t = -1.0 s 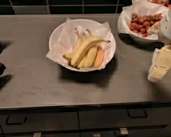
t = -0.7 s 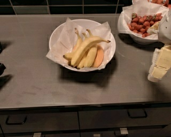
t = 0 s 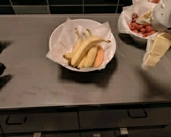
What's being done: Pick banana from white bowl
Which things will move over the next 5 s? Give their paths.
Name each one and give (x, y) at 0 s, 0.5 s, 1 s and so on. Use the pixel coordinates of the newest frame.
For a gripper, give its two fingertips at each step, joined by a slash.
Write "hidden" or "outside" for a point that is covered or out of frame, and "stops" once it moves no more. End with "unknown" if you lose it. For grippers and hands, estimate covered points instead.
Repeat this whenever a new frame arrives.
robot gripper: (137, 21)/(145, 68) (124, 16)/(136, 61) (112, 15)/(127, 57) (101, 16)/(117, 54) (96, 16)/(112, 52) (90, 16)/(107, 51) (82, 17)/(99, 49) (82, 17)/(98, 50) (81, 20)/(96, 52) (80, 26)/(91, 50) (80, 28)/(90, 51)

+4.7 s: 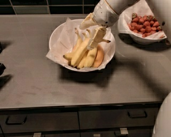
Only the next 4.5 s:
long curved yellow banana: (85, 47) (85, 47) (85, 47) (85, 47) (85, 48) (84, 48) (84, 49) (87, 46) (90, 43) (92, 41)
smaller yellow banana: (75, 49) (75, 49) (75, 49) (75, 49) (75, 49) (74, 49) (71, 50) stops
robot gripper: (80, 28)/(90, 49) (80, 28)/(90, 52) (79, 27)/(91, 54) (80, 29)/(91, 56) (80, 35)/(90, 55) (81, 40)/(87, 53) (81, 41)/(85, 51) (85, 38)/(89, 48) (88, 35)/(92, 45) (90, 33)/(94, 43)

